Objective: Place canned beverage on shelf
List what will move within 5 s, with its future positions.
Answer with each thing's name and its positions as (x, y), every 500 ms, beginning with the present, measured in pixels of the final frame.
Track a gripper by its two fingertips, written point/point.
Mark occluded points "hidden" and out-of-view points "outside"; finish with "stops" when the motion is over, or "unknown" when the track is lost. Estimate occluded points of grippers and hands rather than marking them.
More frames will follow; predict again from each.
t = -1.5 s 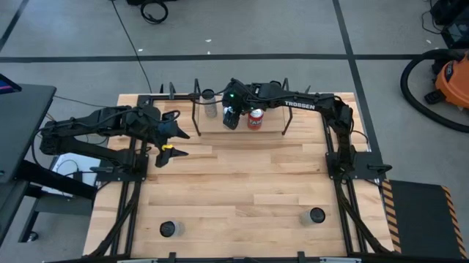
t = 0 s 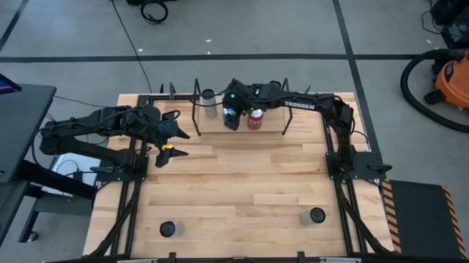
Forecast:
robot's left gripper: (190, 138)/(188, 154) (190, 139)/(188, 154) (190, 138)/(188, 154) (190, 138)/(188, 154) (189, 139)/(188, 154) (190, 138)/(189, 154) (190, 137)/(189, 153) (191, 137)/(190, 153) (189, 141)/(187, 156) (181, 163)/(181, 177) (169, 182)/(168, 195)
robot's right gripper: (226, 118)/(232, 106) (224, 121)/(228, 108) (221, 146)/(219, 132) (216, 165)/(209, 150) (217, 183)/(207, 163) (210, 205)/(199, 184) (198, 219)/(185, 200) (198, 222)/(185, 203) (208, 214)/(195, 192) (221, 216)/(206, 195) (227, 219)/(211, 198)

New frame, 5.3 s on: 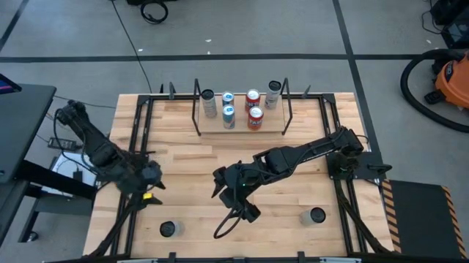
silver can with black top: (172, 229) (172, 229) (172, 229) (172, 229) (173, 227) (174, 226) (177, 225) (181, 223) (184, 220) (191, 219) (201, 222)
robot's left gripper: (165, 190)/(162, 204) (158, 198)/(155, 213) (156, 210)/(154, 226) (162, 222)/(162, 238) (168, 222)/(168, 238) (174, 220)/(175, 236) (177, 219)/(178, 235) (182, 216)/(184, 232) (185, 214)/(187, 229) (191, 215)/(193, 229) (202, 213)/(204, 227)
robot's right gripper: (228, 219)/(213, 199) (229, 220)/(214, 200) (231, 224)/(215, 204) (229, 227)/(213, 206) (228, 228)/(212, 206) (228, 228)/(212, 206) (228, 228)/(212, 206) (225, 229)/(210, 207) (214, 226)/(199, 205) stops

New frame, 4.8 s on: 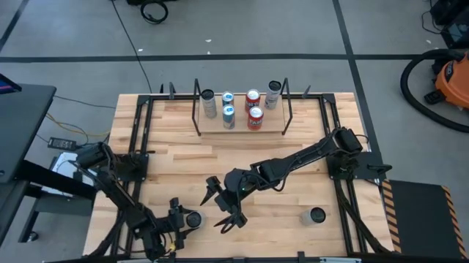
silver can with black top: (196, 219) (207, 225) (211, 231) (215, 233) (218, 229) (220, 226) stops
robot's left gripper: (197, 213)/(199, 227) (209, 217)/(208, 232) (219, 221)/(215, 236) (222, 224)/(216, 239) (226, 224)/(219, 238) (229, 219)/(223, 234) (229, 220)/(222, 235) (229, 221)/(222, 236) (230, 219)/(223, 235) stops
robot's right gripper: (214, 226)/(201, 206) (220, 231)/(205, 213) (227, 237)/(209, 221) (229, 238)/(211, 221) (231, 241)/(212, 224) (225, 241)/(210, 222) (224, 239)/(211, 223) (222, 240)/(212, 226) (222, 238)/(213, 223) (221, 239)/(213, 223) (221, 236)/(215, 219)

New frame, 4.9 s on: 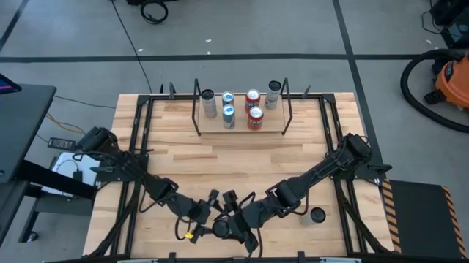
silver can with black top: (223, 227) (225, 226) (228, 221) (232, 199) (244, 162) (256, 125) (265, 110) (272, 101) (275, 107) (277, 111) (276, 111)
robot's left gripper: (230, 218)/(223, 234) (227, 213)/(220, 229) (223, 209)/(216, 226) (218, 208)/(210, 225) (209, 208)/(200, 225) (208, 208)/(199, 225) (208, 208)/(199, 225) (208, 208)/(199, 225) (208, 208)/(199, 225) (209, 204)/(202, 221) (211, 200)/(204, 218)
robot's right gripper: (221, 236)/(215, 220) (221, 233)/(215, 216) (224, 230)/(219, 213) (223, 202)/(222, 184) (235, 156)/(239, 138) (250, 125)/(256, 110) (256, 112)/(261, 96) (265, 99)/(270, 85) (269, 106)/(276, 95) (271, 111)/(277, 100) (272, 110)/(279, 101)

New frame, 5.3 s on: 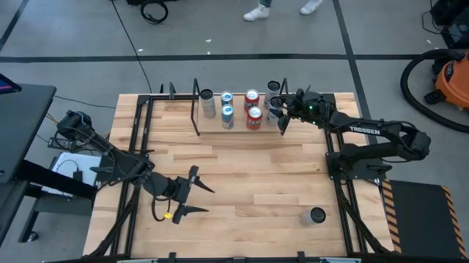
robot's right gripper: (269, 109)/(276, 100) (269, 111)/(275, 100) (268, 111)/(275, 101) (268, 111)/(275, 101) (266, 113)/(274, 103) (267, 115)/(274, 104) (268, 113)/(276, 102) (269, 115)/(276, 103) (268, 123)/(271, 110) (276, 139)/(272, 124) (294, 152)/(287, 134)

